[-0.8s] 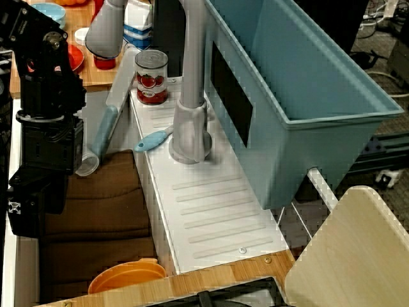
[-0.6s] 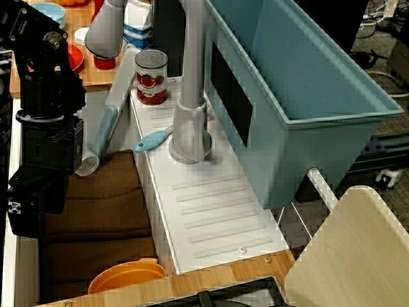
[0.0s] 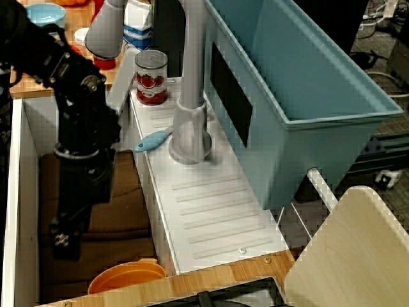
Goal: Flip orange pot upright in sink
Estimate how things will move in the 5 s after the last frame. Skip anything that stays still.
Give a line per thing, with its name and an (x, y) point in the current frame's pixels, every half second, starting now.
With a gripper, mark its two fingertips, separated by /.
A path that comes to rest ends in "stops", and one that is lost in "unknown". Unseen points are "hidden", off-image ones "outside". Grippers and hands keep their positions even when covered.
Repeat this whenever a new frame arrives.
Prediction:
black robot gripper: (68, 258)/(81, 231) (74, 249)/(83, 223) (72, 248)/(81, 223) (96, 262)/(102, 234) (119, 281)/(127, 252) (111, 282)/(117, 254) (91, 276)/(86, 252) (88, 268)/(73, 251) (89, 270)/(67, 257) (95, 289)/(71, 274) (102, 294)/(77, 279)

